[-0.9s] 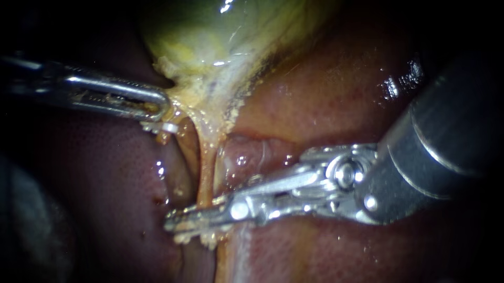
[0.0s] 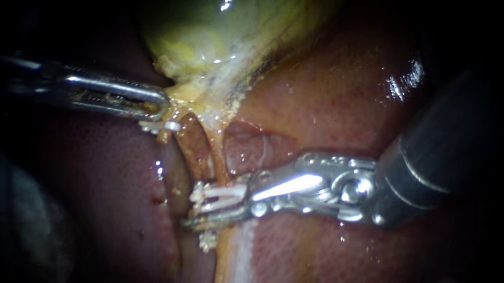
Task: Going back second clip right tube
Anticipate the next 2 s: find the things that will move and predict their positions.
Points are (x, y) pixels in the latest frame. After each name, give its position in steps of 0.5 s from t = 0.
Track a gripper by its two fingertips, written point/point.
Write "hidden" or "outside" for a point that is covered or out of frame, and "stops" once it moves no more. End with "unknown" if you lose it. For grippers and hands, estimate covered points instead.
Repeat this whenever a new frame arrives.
white surgical clip: (220, 193) (219, 193) (217, 194) (218, 194) (229, 200)
left gripper: (169, 98)/(165, 113) (167, 98)/(163, 113) (165, 98)/(161, 113) (166, 98)/(162, 113) (193, 108)/(187, 123)
right gripper: (196, 186)/(184, 225) (235, 166)/(227, 213) (276, 146)/(274, 200) (301, 130)/(300, 186) (306, 128)/(306, 186)

